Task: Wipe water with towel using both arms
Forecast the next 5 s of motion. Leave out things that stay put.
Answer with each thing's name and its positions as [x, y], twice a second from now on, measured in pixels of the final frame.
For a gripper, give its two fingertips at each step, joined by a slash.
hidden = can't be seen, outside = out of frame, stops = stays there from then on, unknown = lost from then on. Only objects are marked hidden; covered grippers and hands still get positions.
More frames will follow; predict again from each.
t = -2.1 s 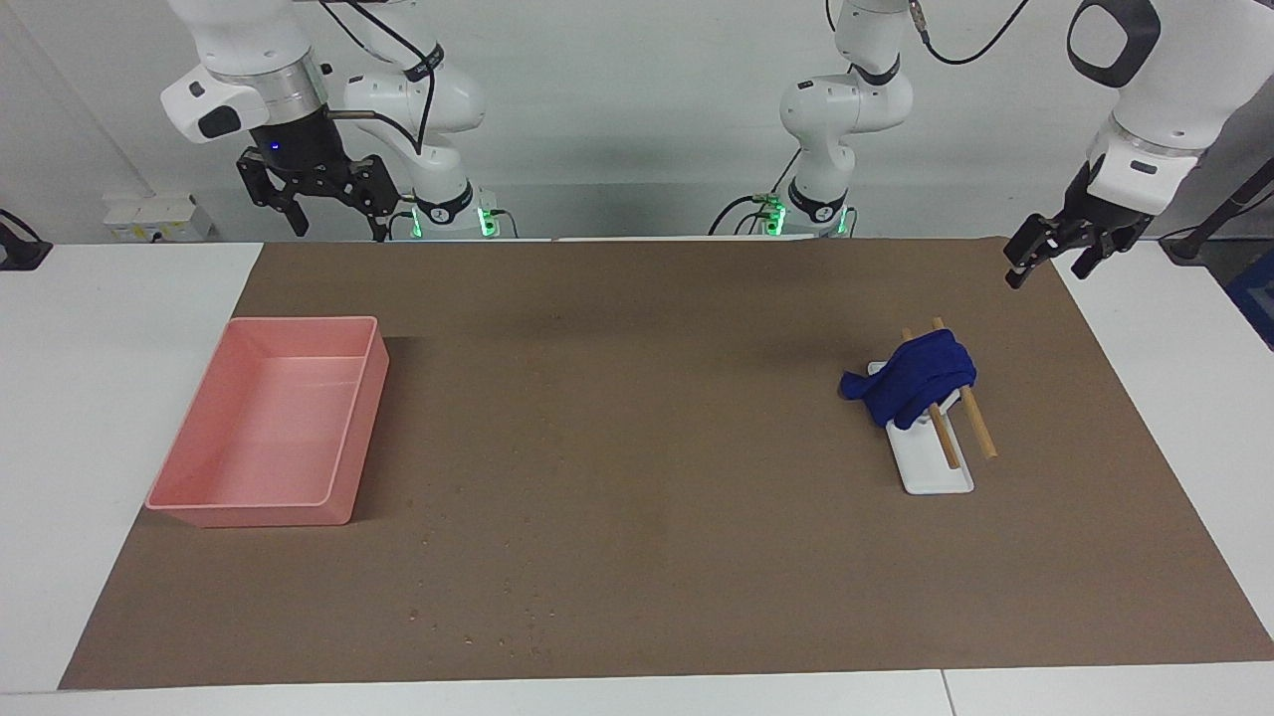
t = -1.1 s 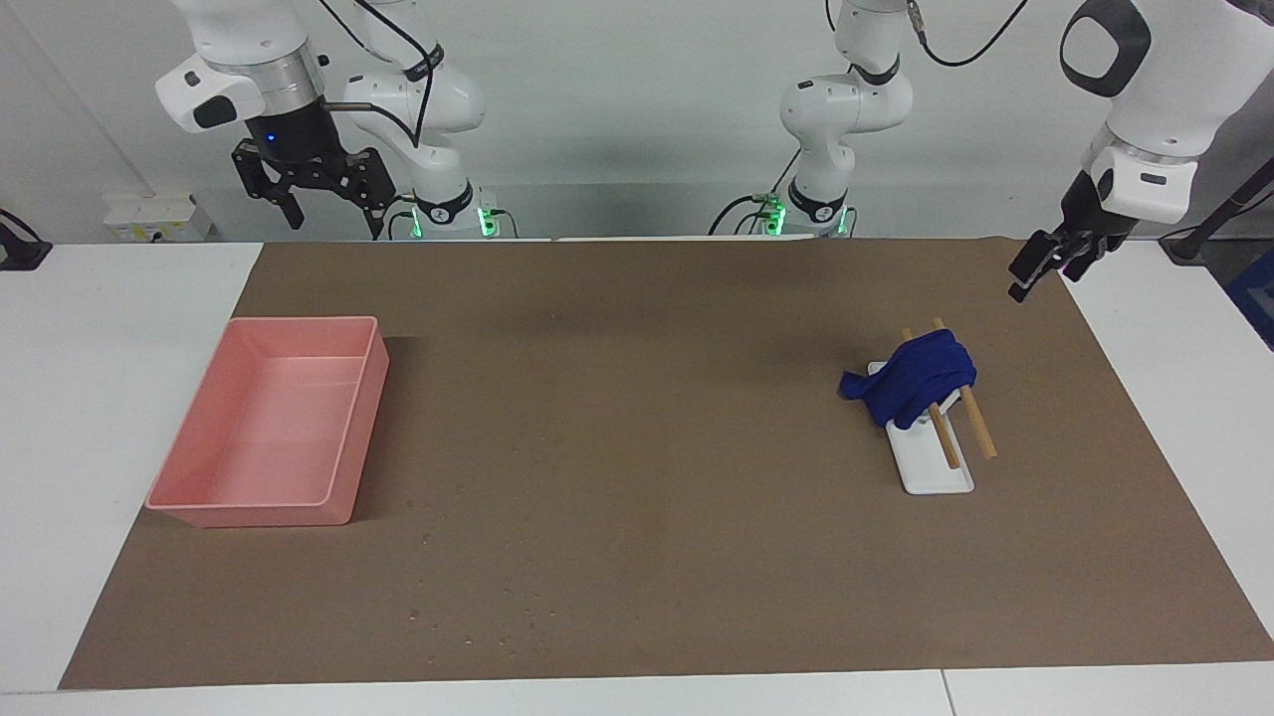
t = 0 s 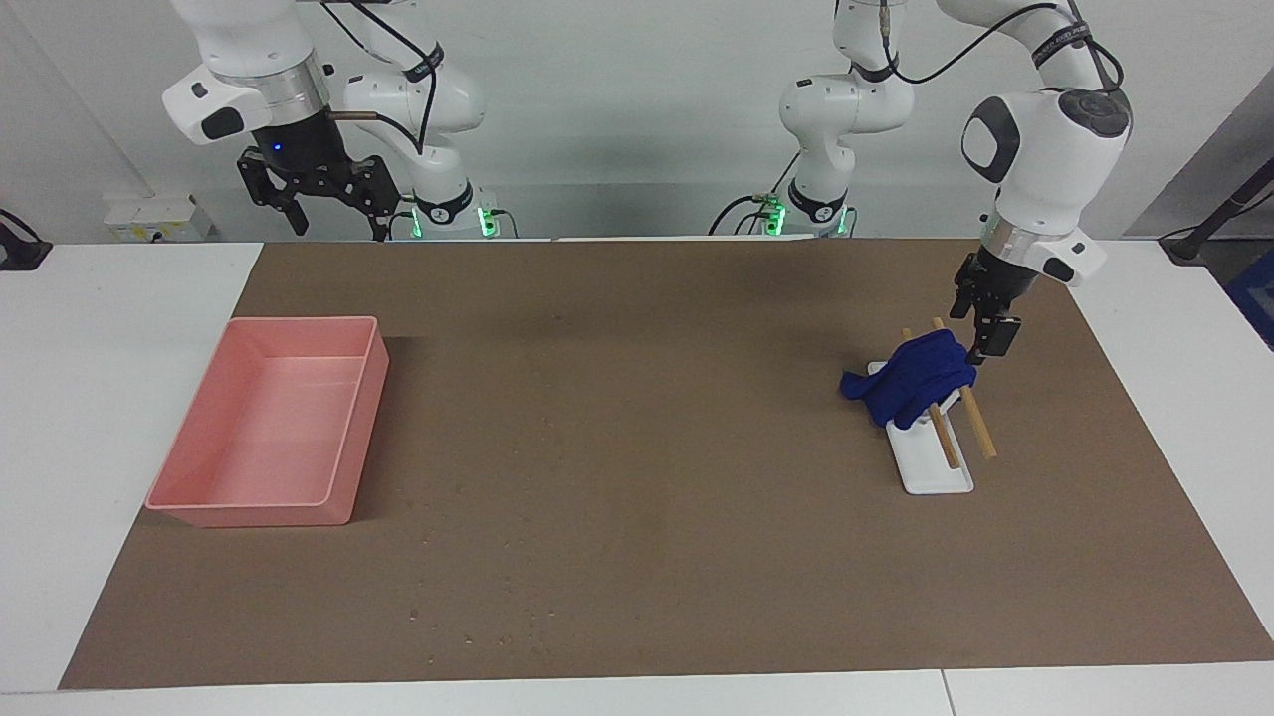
blue towel: [914, 378] [914, 378] [911, 381] [907, 384] [906, 385] [906, 384] [906, 389] [917, 380] [896, 364] [816, 348] [724, 335]
robot's left gripper: [975, 360]/[960, 317] [972, 390]/[946, 349] [968, 399]/[940, 357] [957, 406]/[932, 368] [952, 402]/[932, 366] [952, 394]/[935, 362] [948, 389]/[939, 370] [950, 372]/[946, 364] [932, 347]/[929, 338] [838, 333]/[835, 325] [741, 318]/[737, 310]

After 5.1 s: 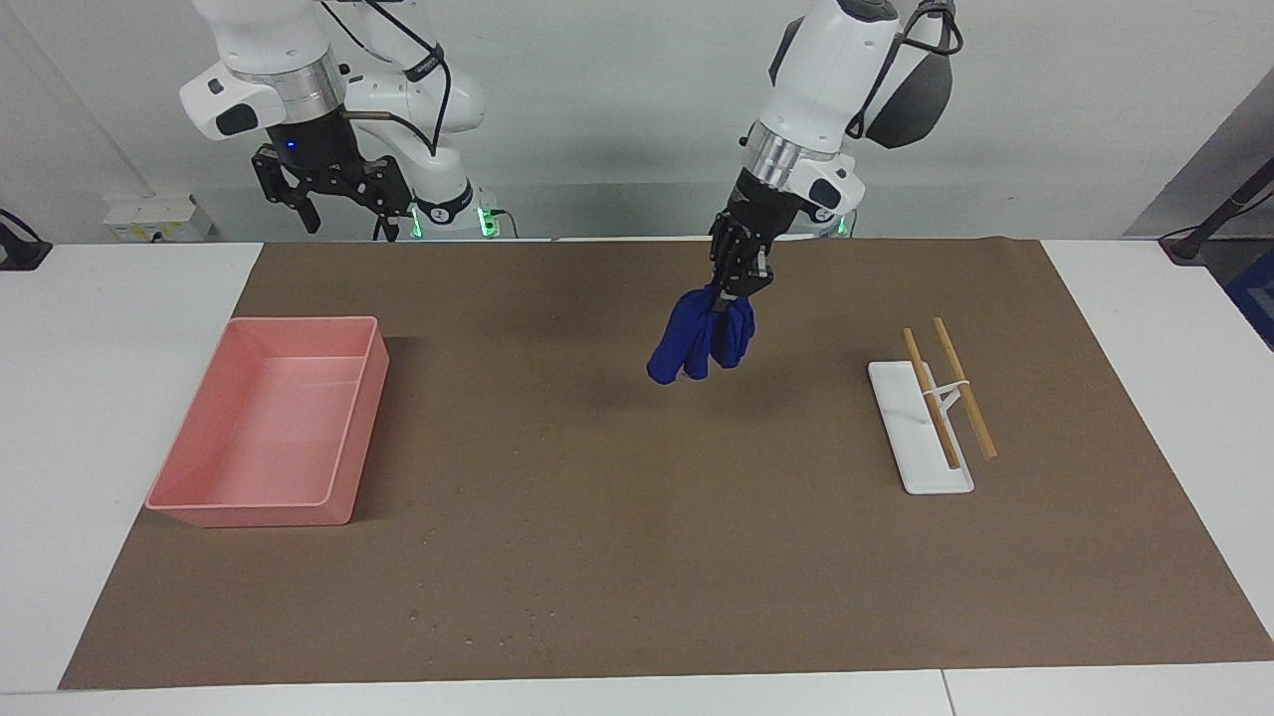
blue towel: [701, 332] [658, 318] [588, 288] [566, 273] [560, 266] [561, 262] [564, 259] [565, 257] [542, 289] [509, 376] [498, 473]
robot's left gripper: [721, 312]/[717, 305] [647, 284]/[643, 277] [596, 260]/[593, 254] [573, 245]/[569, 239] [556, 228]/[552, 223] [562, 230]/[557, 224] [564, 228]/[559, 223] [587, 233]/[561, 208] [620, 252]/[601, 220] [718, 286]/[713, 250] [839, 310]/[846, 274]
robot's right gripper: [316, 226]/[389, 234] [360, 224]/[426, 235] [444, 231]/[482, 256] [506, 236]/[530, 272] [547, 245]/[574, 283] [566, 256]/[582, 277] [575, 265]/[578, 269] [580, 266]/[580, 266] [557, 292]/[557, 292] [514, 368]/[514, 368] [507, 498]/[507, 498]

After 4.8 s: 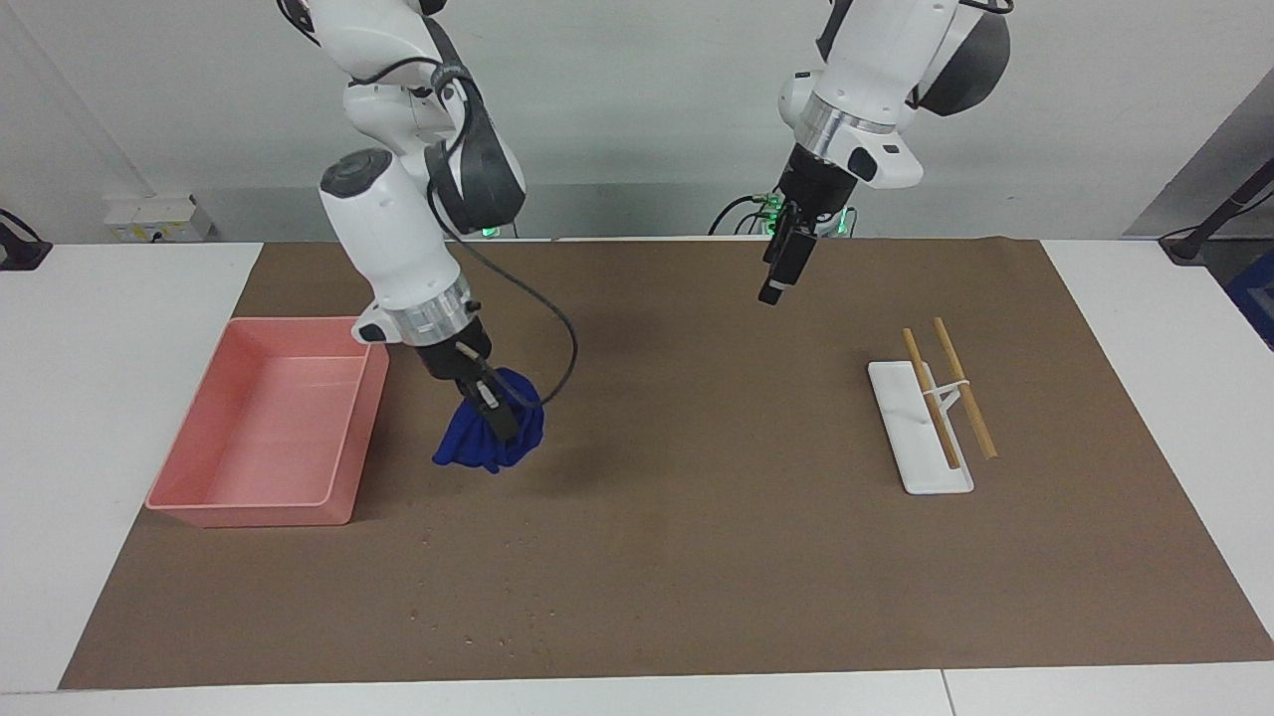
blue towel: [492, 424] [505, 528] [525, 541] [527, 497] [534, 439] [535, 381] [528, 332] [529, 305] [459, 296] [339, 322] [295, 348]
robot's left gripper: [774, 302]/[777, 265] [878, 309]/[899, 278] [944, 300]/[996, 281] [967, 300]/[1029, 285] [971, 313]/[1036, 301] [947, 297]/[1011, 290] [948, 300]/[1011, 296] [940, 310]/[1005, 308] [944, 303]/[1010, 303] stops
robot's right gripper: [505, 444]/[505, 444] [513, 530]/[513, 530] [535, 541]/[535, 541] [535, 497]/[535, 497] [535, 436]/[535, 436] [541, 372]/[541, 372] [522, 319]/[522, 319] [523, 280]/[523, 280] [476, 265]/[476, 265] [335, 304]/[335, 304] [264, 377]/[264, 377]

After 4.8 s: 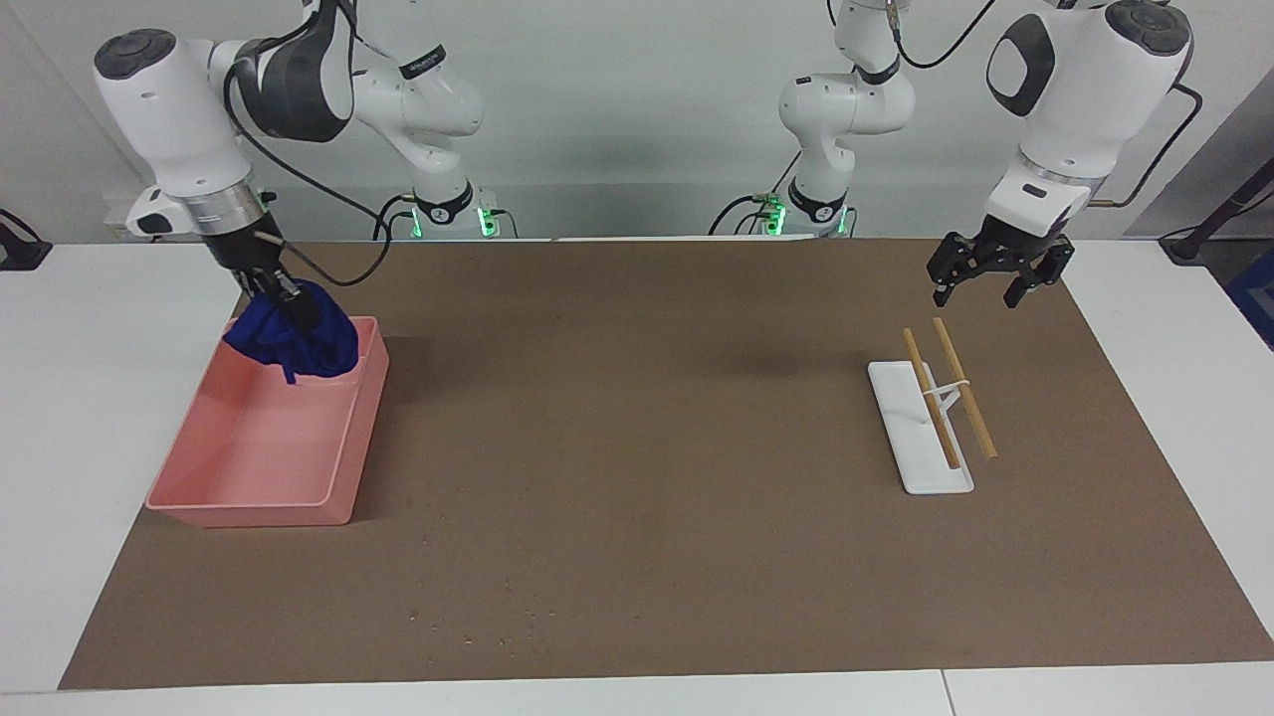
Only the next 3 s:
blue towel: [293, 332] [301, 379] [307, 414] stops
robot's right gripper: [265, 357]/[265, 357] [283, 401]/[286, 402] [267, 384]/[308, 400] [313, 348]/[374, 356] [348, 295]/[418, 301] [330, 266]/[402, 274] [332, 265]/[404, 271]

